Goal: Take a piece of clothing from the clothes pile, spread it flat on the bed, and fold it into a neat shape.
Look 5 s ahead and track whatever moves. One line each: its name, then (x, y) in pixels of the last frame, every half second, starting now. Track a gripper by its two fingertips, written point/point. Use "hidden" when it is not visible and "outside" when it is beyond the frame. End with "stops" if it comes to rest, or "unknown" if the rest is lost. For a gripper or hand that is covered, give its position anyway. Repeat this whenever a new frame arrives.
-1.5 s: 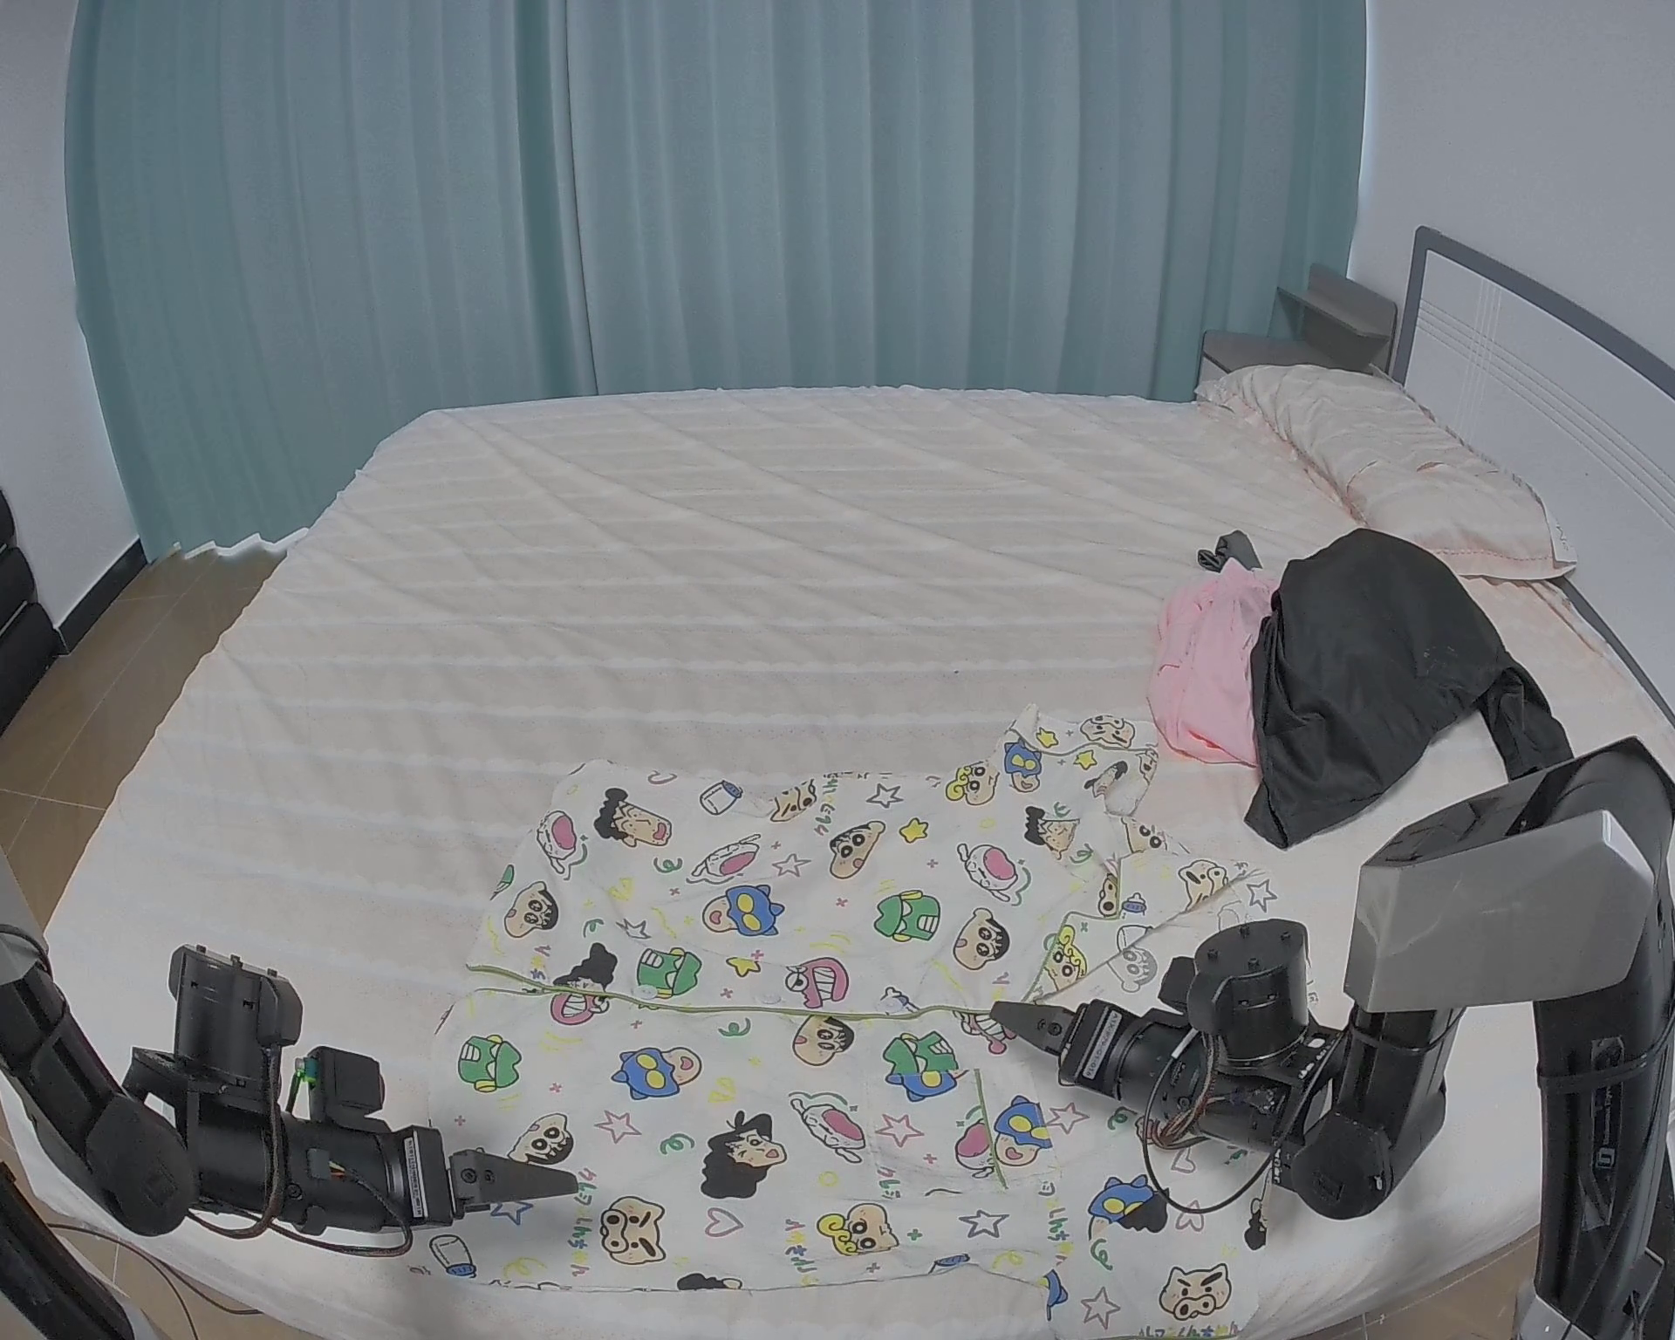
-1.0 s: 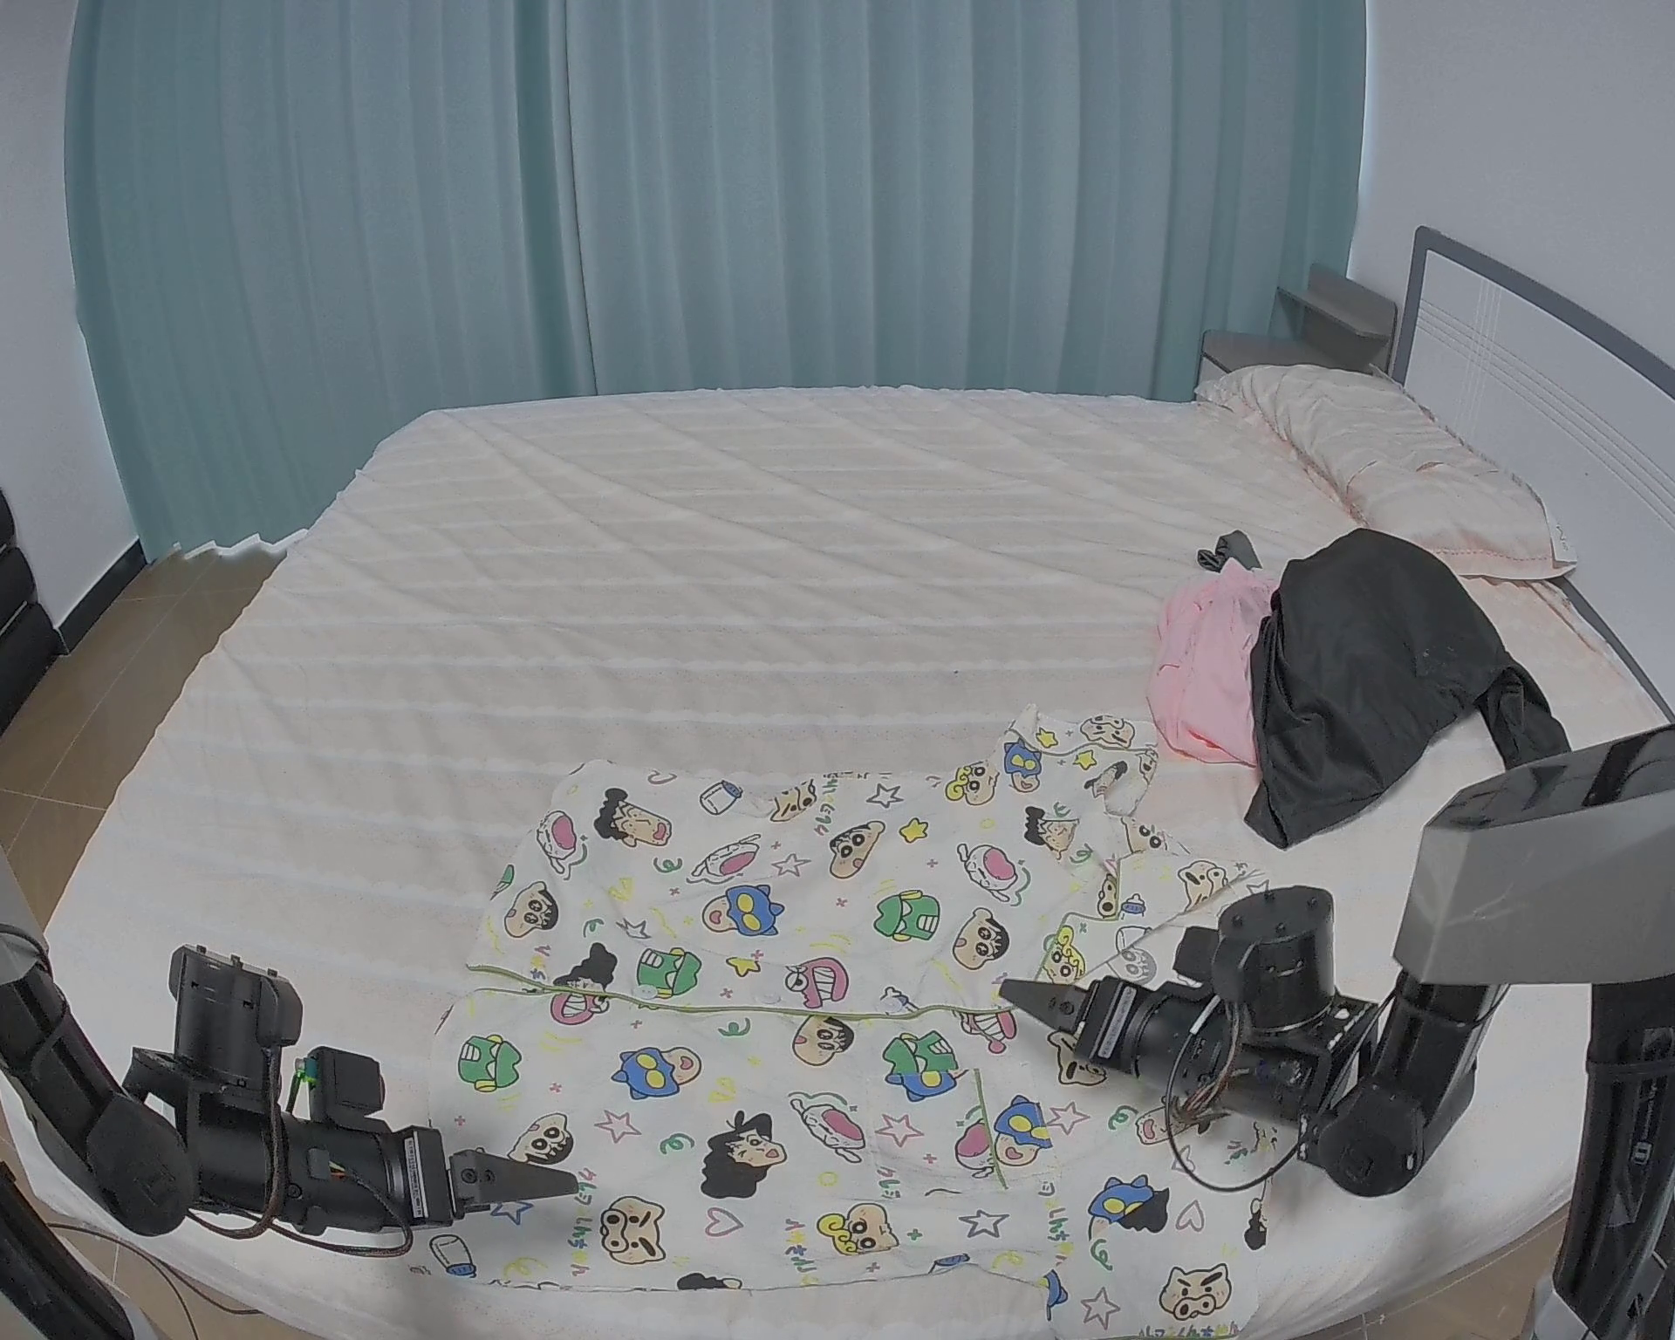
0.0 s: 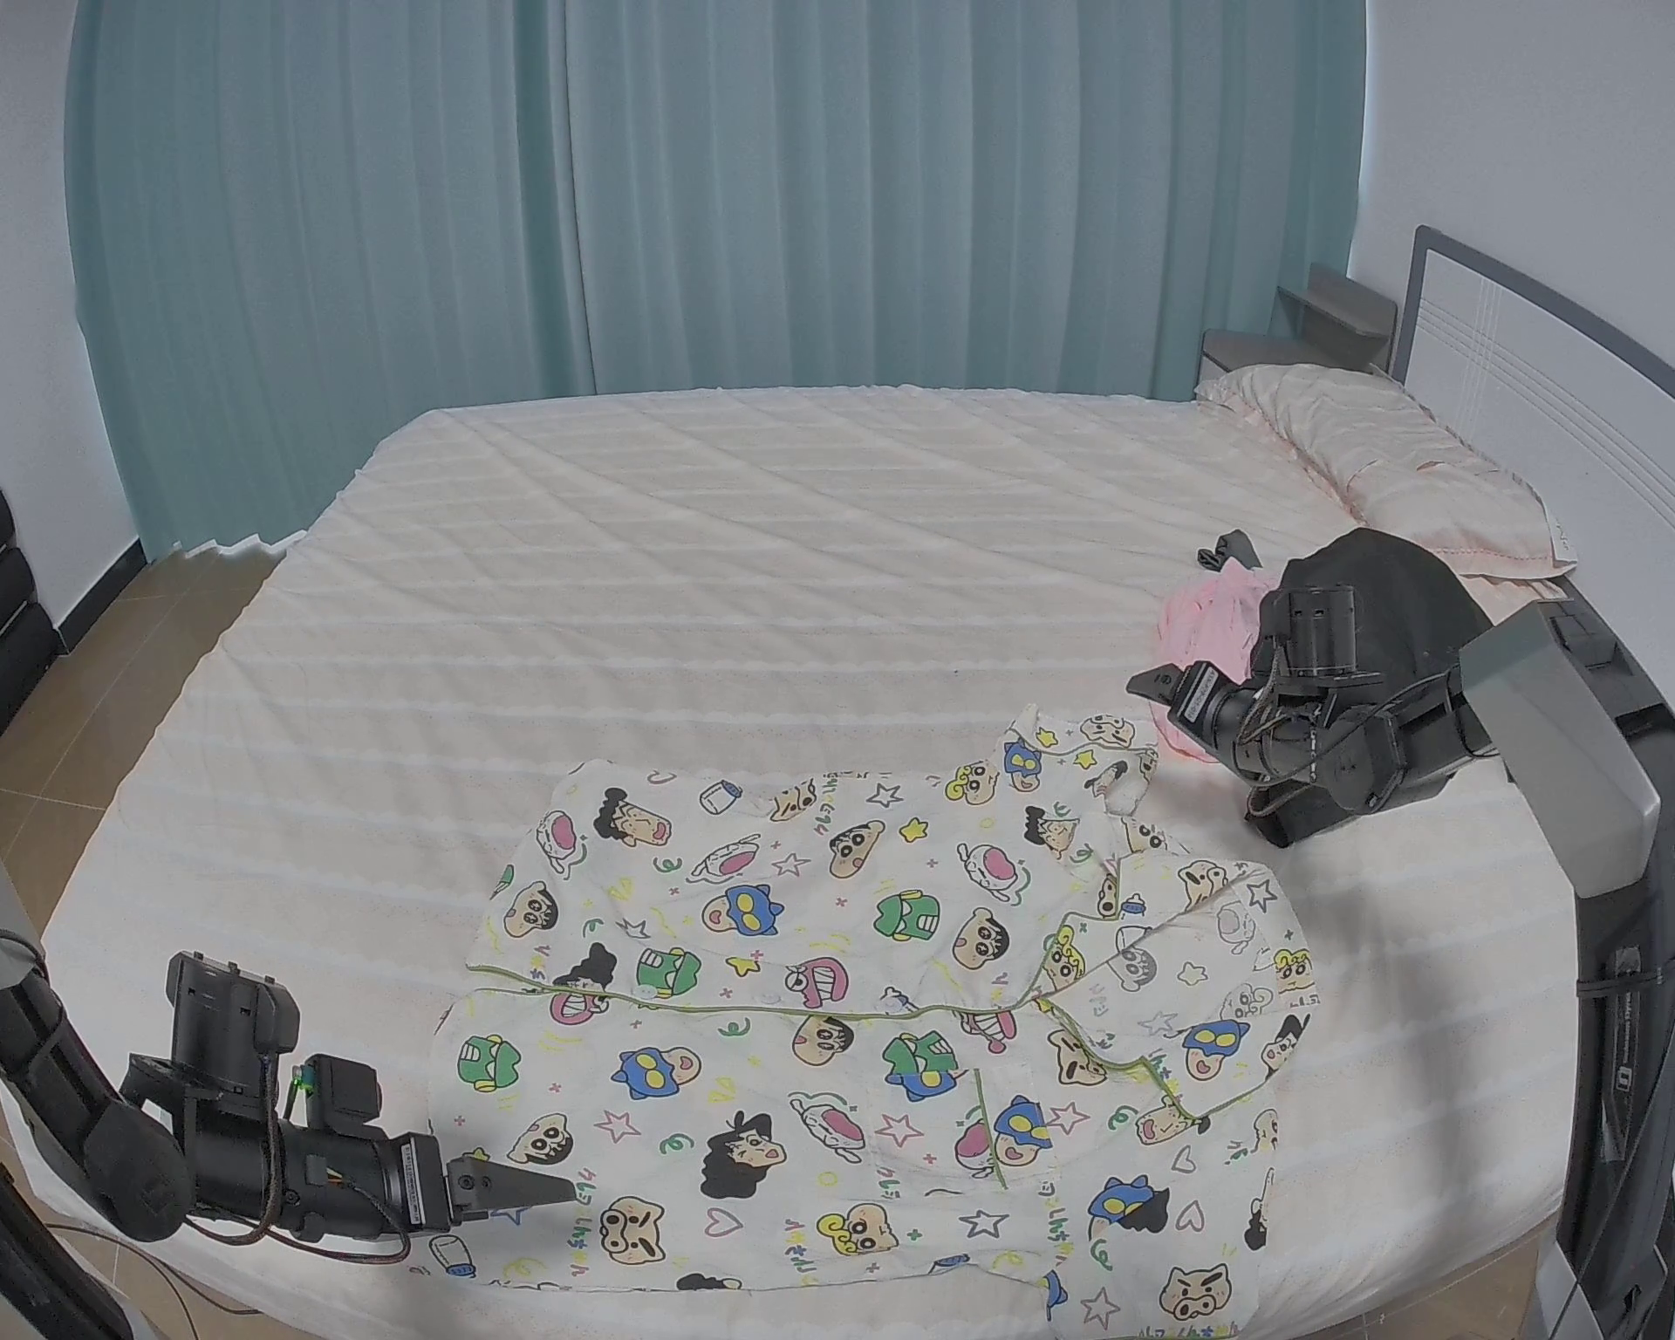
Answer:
robot's left gripper: (486, 1210)/(570, 1192) (484, 1220)/(568, 1203) (484, 1222)/(569, 1205) (485, 1227)/(570, 1210) (486, 1228)/(571, 1212) (485, 1229)/(570, 1213) (485, 1231)/(570, 1215) (479, 1219)/(563, 1204) (424, 982)/(504, 924) (468, 756)/(550, 687) (509, 796)/(588, 745)
robot's right gripper: (1133, 688)/(1208, 747) (1089, 729)/(1164, 785) (1121, 757)/(1131, 764) (1139, 723)/(1142, 726) (1137, 688)/(1140, 691) (1139, 669)/(1143, 671) (1134, 651)/(1138, 653) (1131, 674)/(1211, 717) (1192, 749)/(1274, 795) (1233, 800)/(1310, 861) (1266, 843)/(1336, 910)

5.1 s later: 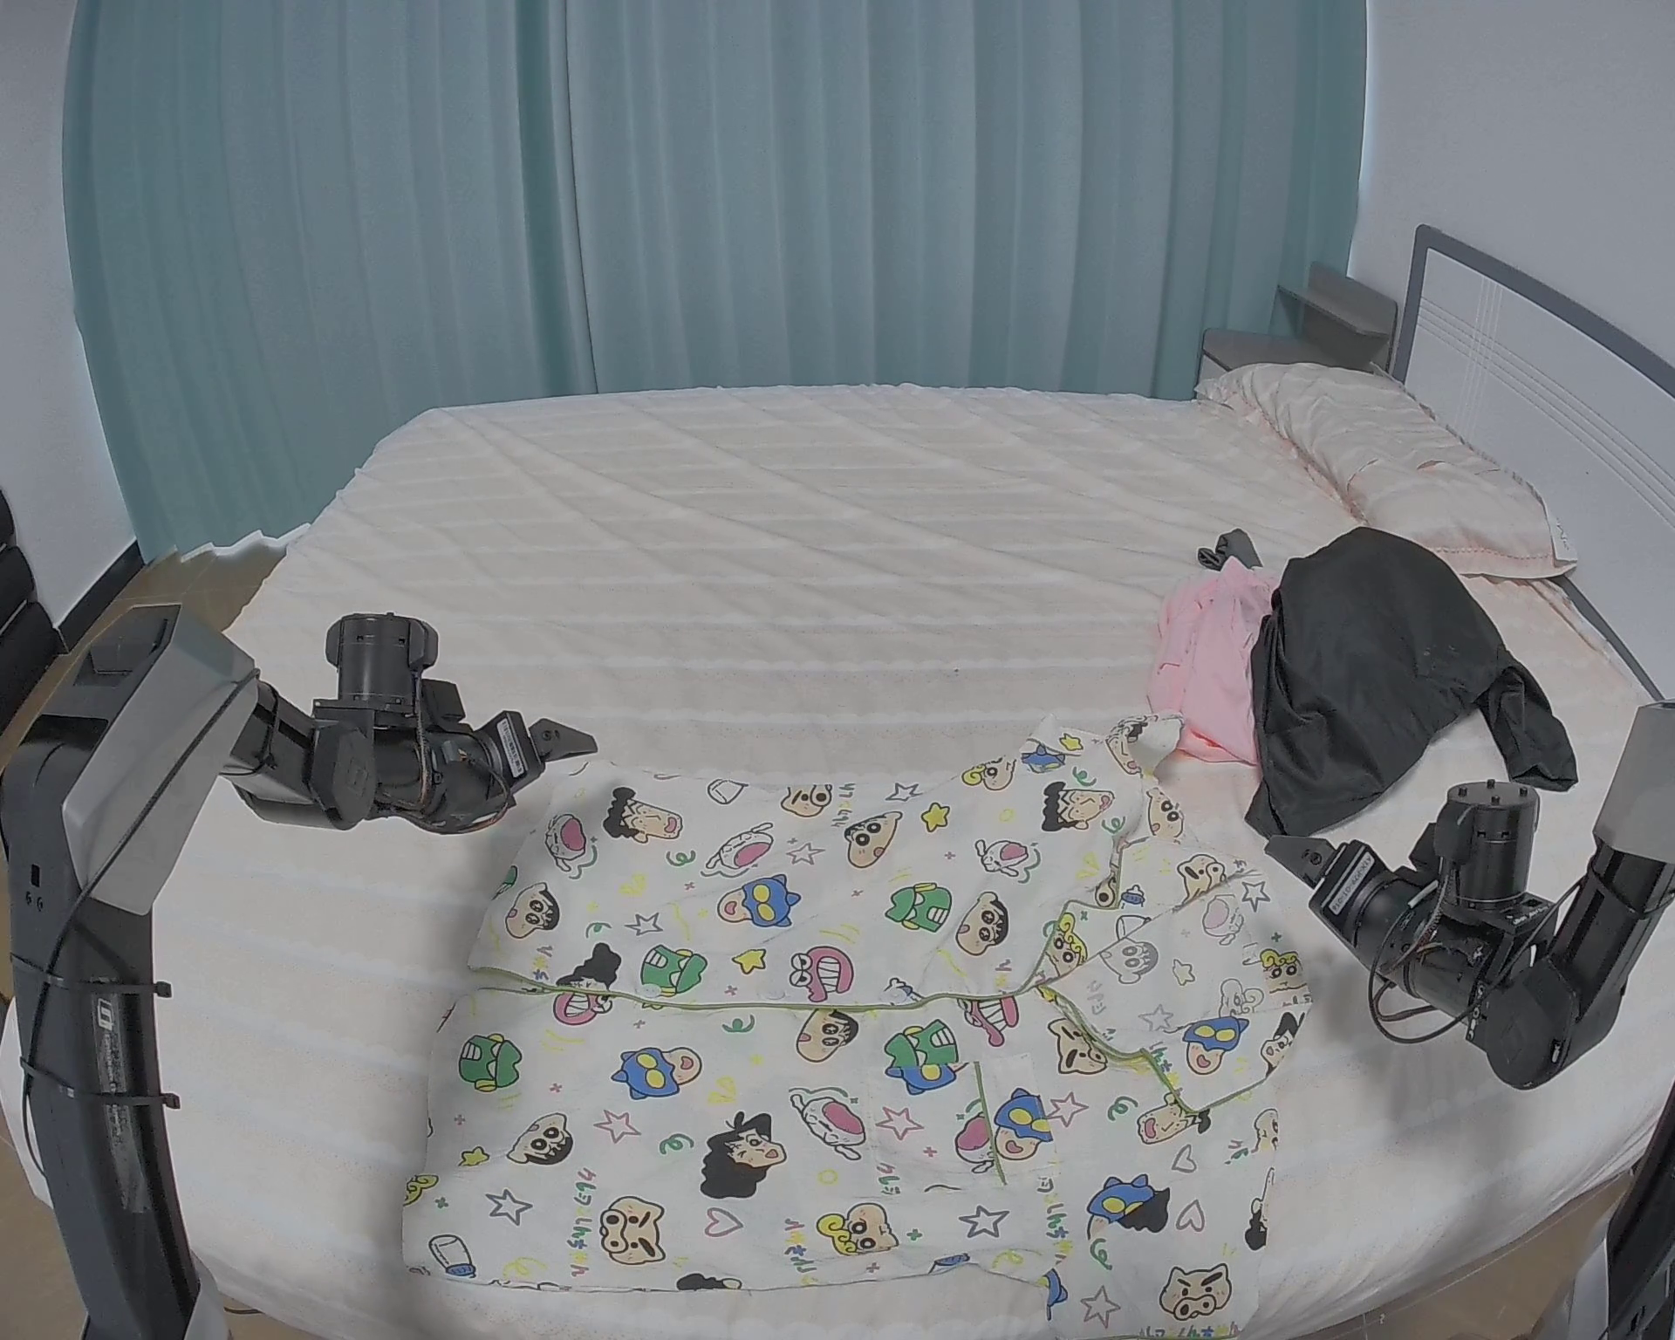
robot's left gripper: (514, 800)/(591, 750) (530, 815)/(603, 768) (562, 816)/(574, 808) (541, 780)/(544, 778) (489, 745)/(493, 742) (495, 802)/(553, 758) (545, 837)/(599, 795) (549, 806)/(551, 804) (507, 774)/(509, 772) (504, 760)/(507, 758) (483, 774)/(517, 746)
robot's right gripper: (1273, 845)/(1340, 915) (1273, 861)/(1332, 938) (1261, 867)/(1320, 942) (1260, 876)/(1319, 950) stops

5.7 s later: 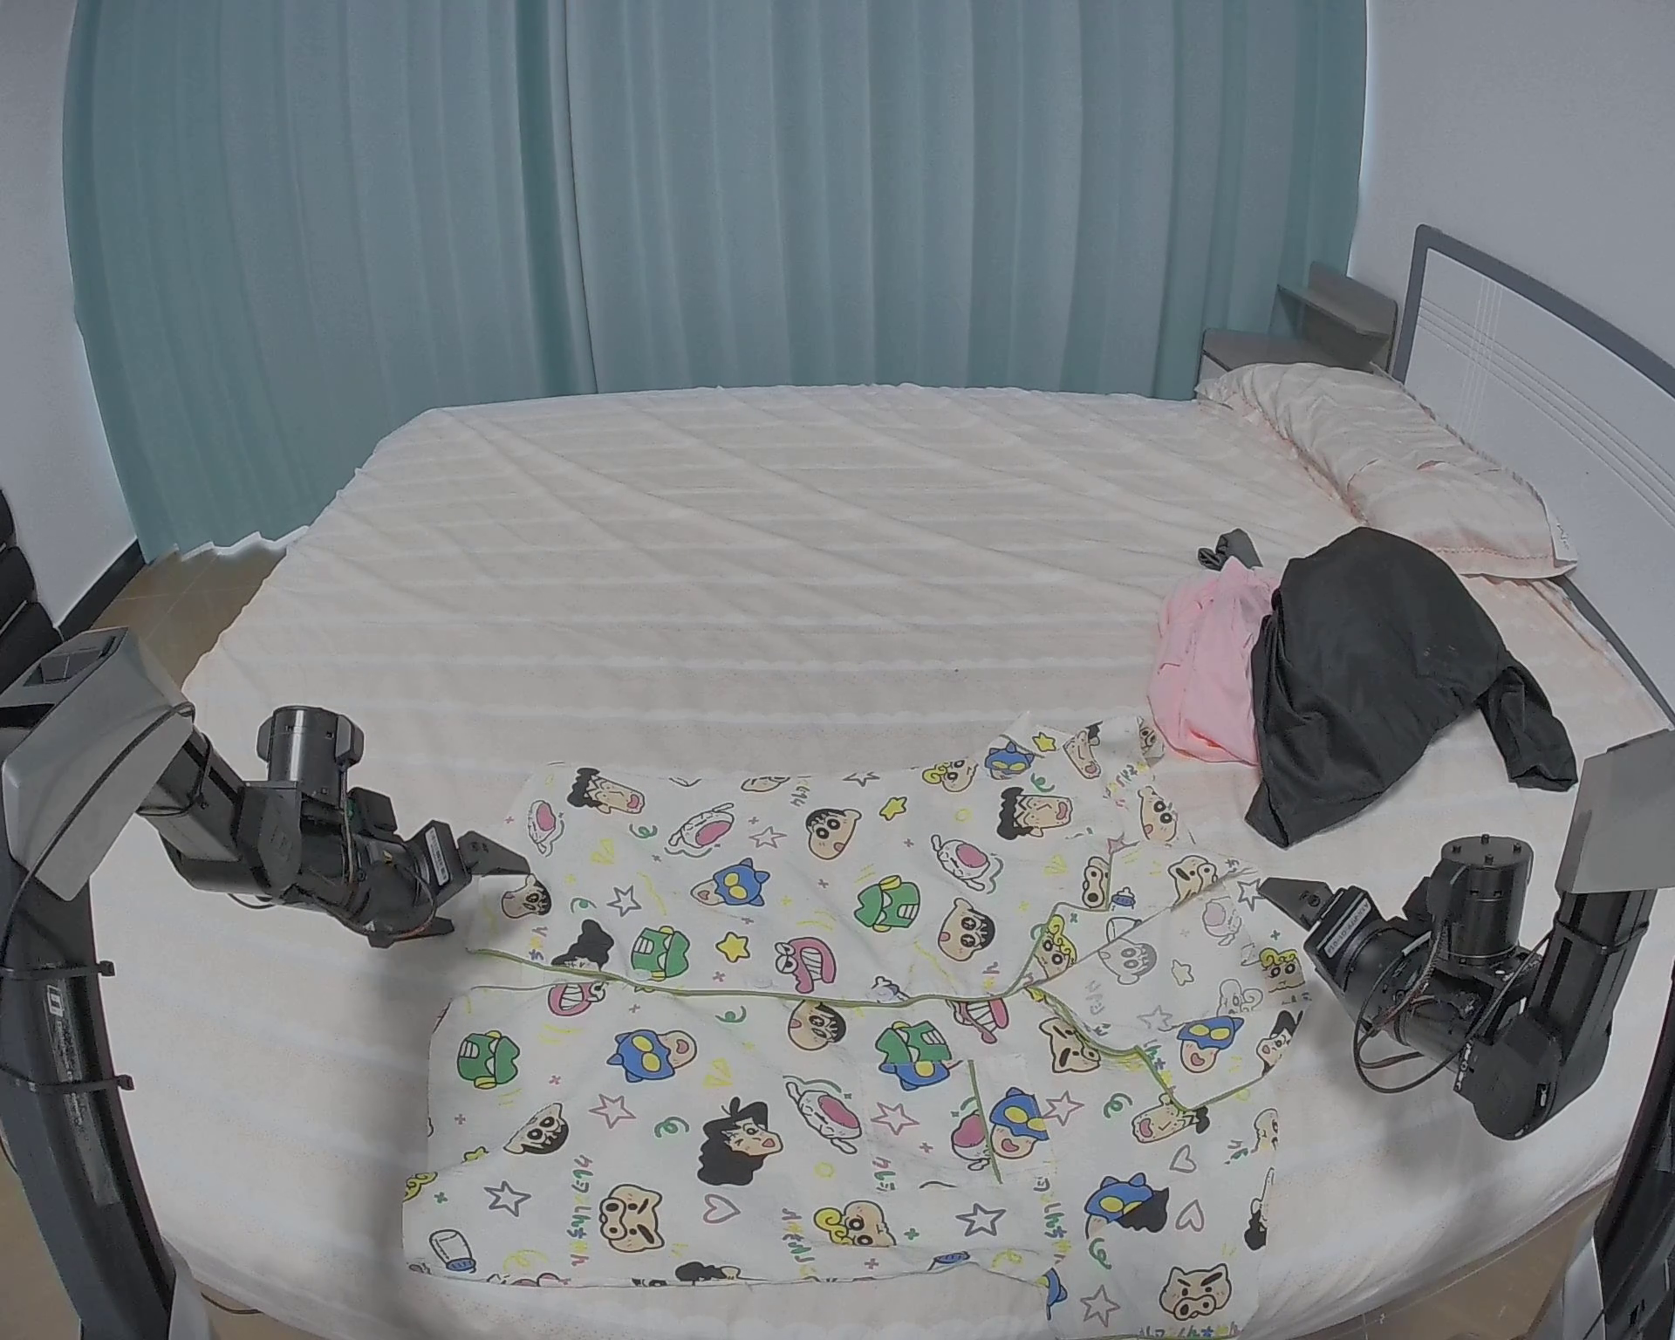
cartoon print pajama shirt: (874, 1023) (874, 1023) (874, 1024) (874, 1026) (874, 1022) (872, 997) (875, 960) (877, 940) stops
robot's left gripper: (453, 924)/(525, 870) (478, 947)/(518, 920) (471, 958)/(476, 956) (467, 981)/(483, 975) (399, 1022)/(491, 973) (390, 1148)/(480, 1095) (426, 1191)/(512, 1112) (453, 1182)/(541, 1103) (456, 1195)/(542, 1117) (445, 1182)/(524, 1101) (461, 1132)/(465, 1128)
robot's right gripper: (1267, 888)/(1321, 965) (1267, 896)/(1320, 972) (1266, 900)/(1320, 975) (1268, 897)/(1321, 972) (1271, 913)/(1325, 987) (1259, 942)/(1316, 1013) (1254, 945)/(1312, 1016) (1250, 946)/(1308, 1016) (1250, 945)/(1308, 1015) (1245, 948)/(1305, 1017) (1222, 986)/(1287, 1048)

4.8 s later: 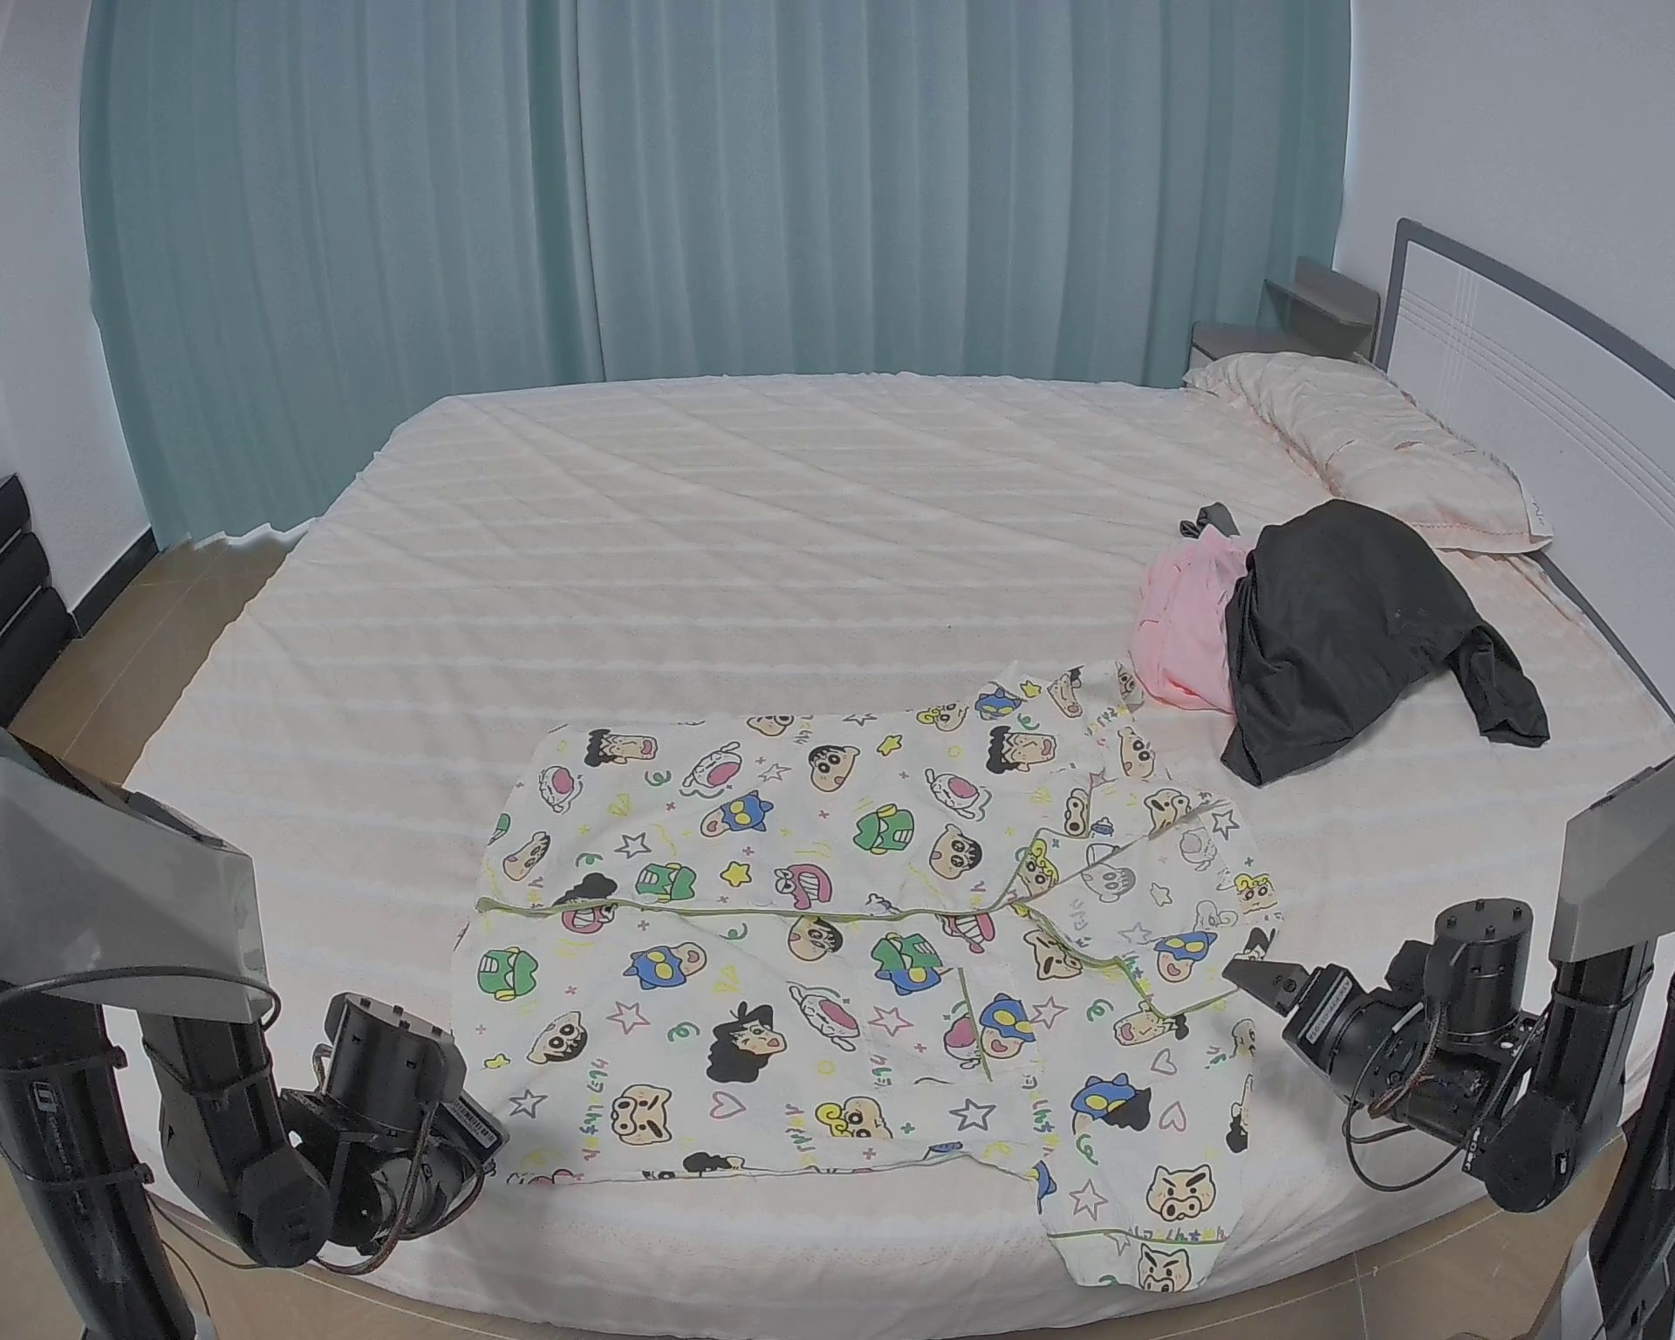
robot's left gripper: (453, 1167)/(495, 1122) (448, 1112)/(451, 1107) (416, 1095)/(419, 1091) (426, 1090)/(429, 1086) (442, 1090)/(445, 1086) (443, 1090)/(446, 1086) (446, 1091)/(449, 1087) (449, 1091)/(452, 1087) (447, 1088)/(450, 1084) (456, 1097)/(461, 1094) (461, 1161)/(466, 1159)
robot's right gripper: (1233, 966)/(1295, 1032) (1202, 1022)/(1277, 1070) (1154, 1042)/(1223, 1072) (1202, 960)/(1205, 962) (1189, 937)/(1250, 973) (1236, 984)/(1309, 1027) (1150, 1131)/(1240, 1148) (1147, 1152)/(1197, 1159) (1207, 1144)/(1212, 1144) (1268, 1184)/(1272, 1184) (1300, 1196)/(1305, 1196)

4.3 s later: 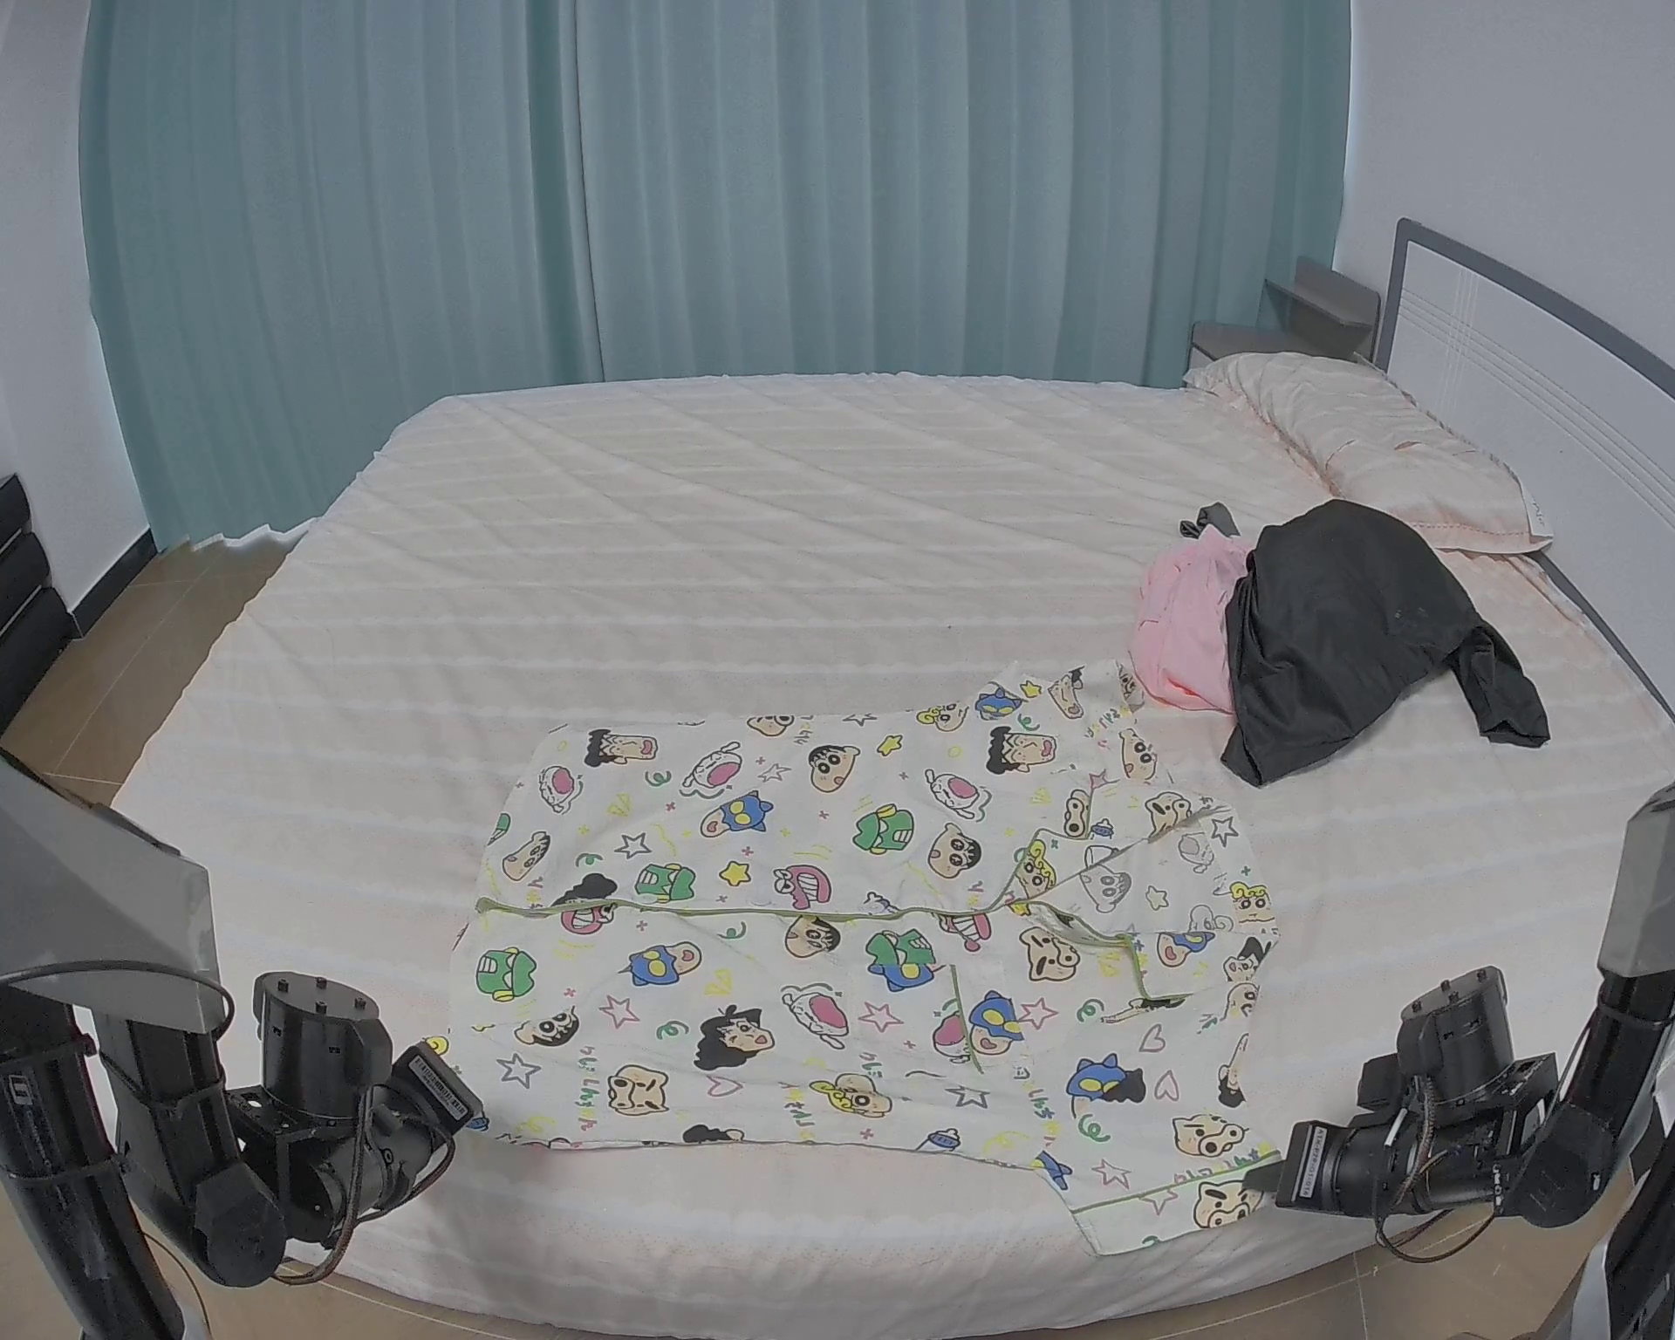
cartoon print pajama shirt: (879, 934) (883, 955) (886, 976) (887, 1004) (887, 1028) (887, 1019) (887, 982) (885, 947) (883, 931) stops
robot's left gripper: (450, 1091)/(454, 1087) (454, 1149)/(459, 1147) (460, 1192)/(465, 1191) (459, 1231)/(464, 1230) (447, 1261)/(453, 1262) (458, 1210)/(464, 1209) (456, 1080)/(462, 1078) (476, 992)/(481, 989) (490, 936)/(495, 932) (508, 922)/(511, 918) (511, 928)/(544, 888)
robot's right gripper: (1248, 1175)/(1252, 1176) (1289, 1184)/(1293, 1185) (1307, 1224)/(1312, 1224) (1320, 1252)/(1325, 1252) (1326, 1269)/(1331, 1268) (1327, 1221)/(1332, 1221) (1329, 1104)/(1334, 1105) (1287, 990)/(1292, 992) (1252, 911)/(1256, 914) (1228, 887)/(1232, 890) (1209, 883)/(1240, 915)

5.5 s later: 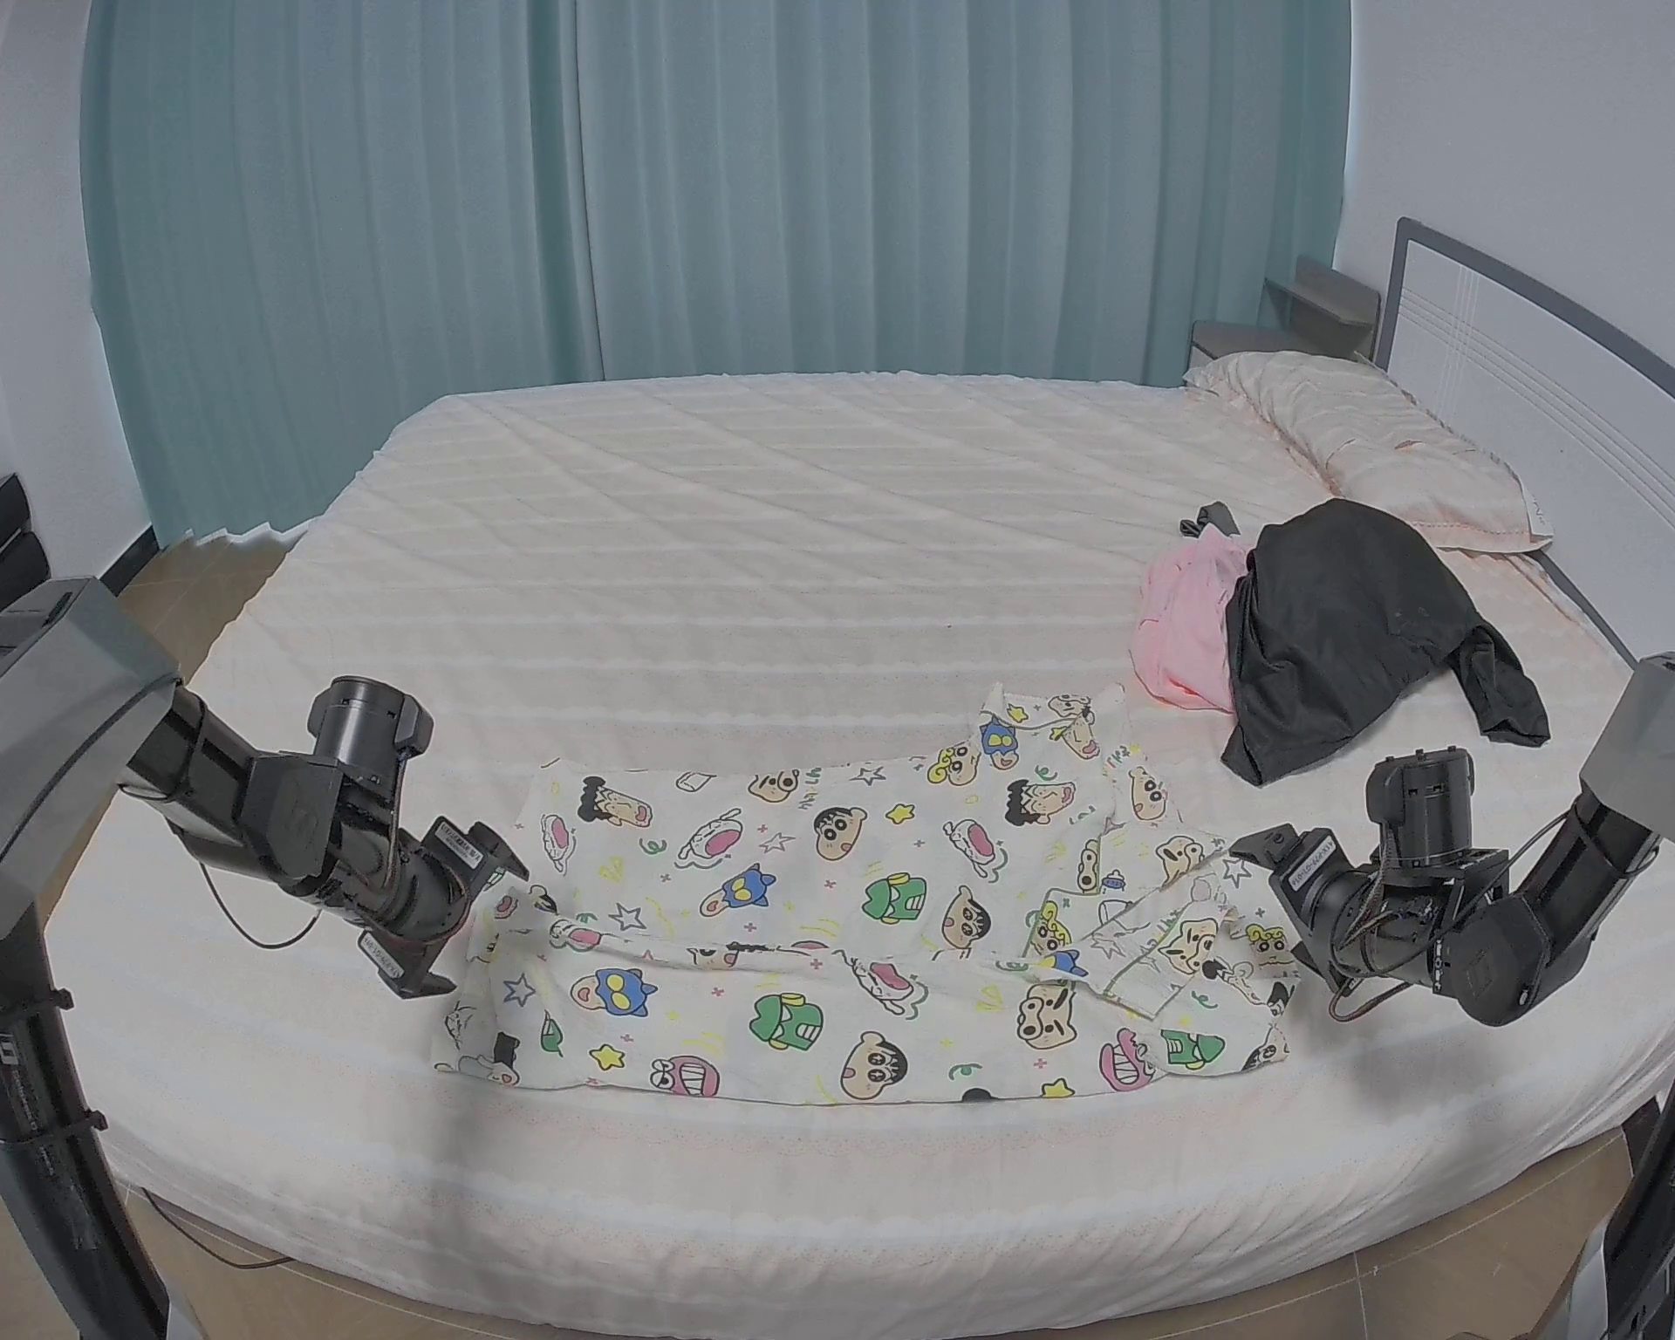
robot's right gripper: (1238, 851)/(1295, 945) (1192, 850)/(1257, 944) (1168, 858)/(1236, 944) (1214, 903)/(1218, 907) (1227, 910)/(1231, 914) (1247, 952)/(1251, 956) (1243, 1016)/(1248, 1019) (1179, 993)/(1288, 1051) (1023, 959)/(1140, 1018) (921, 953)/(1035, 1016) (899, 945)/(1010, 1010)

